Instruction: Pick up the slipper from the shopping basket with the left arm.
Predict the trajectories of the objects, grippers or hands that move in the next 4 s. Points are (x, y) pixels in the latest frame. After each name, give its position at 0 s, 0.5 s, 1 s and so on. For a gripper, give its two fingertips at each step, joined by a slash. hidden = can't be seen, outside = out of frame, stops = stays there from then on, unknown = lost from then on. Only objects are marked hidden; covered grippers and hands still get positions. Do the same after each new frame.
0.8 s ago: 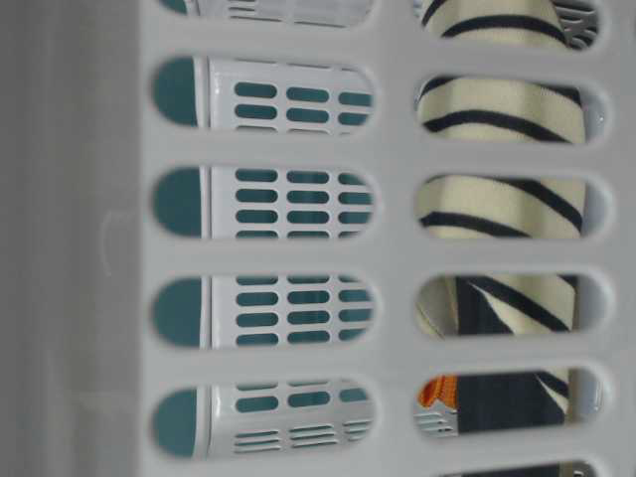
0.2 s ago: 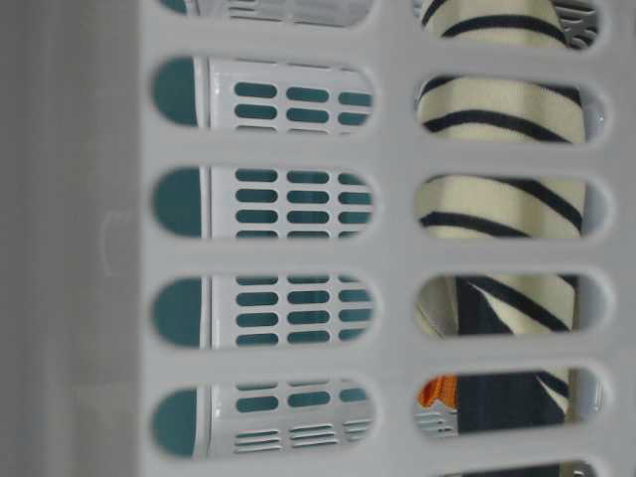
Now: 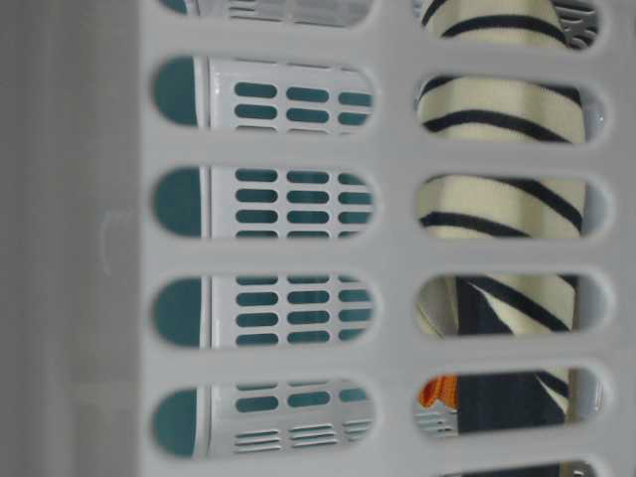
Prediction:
cream and navy striped slipper: (505, 243) (505, 243) (508, 241) (369, 264) (230, 288) (123, 319) (101, 346) (122, 339) (131, 333)
black two-finger gripper: outside (282, 301)/(279, 321) (478, 221)/(458, 258) (335, 241)/(318, 271) (192, 261)/(178, 283) (83, 290)/(71, 306) (59, 317)/(49, 333) (81, 312)/(71, 328) (89, 306)/(79, 322)

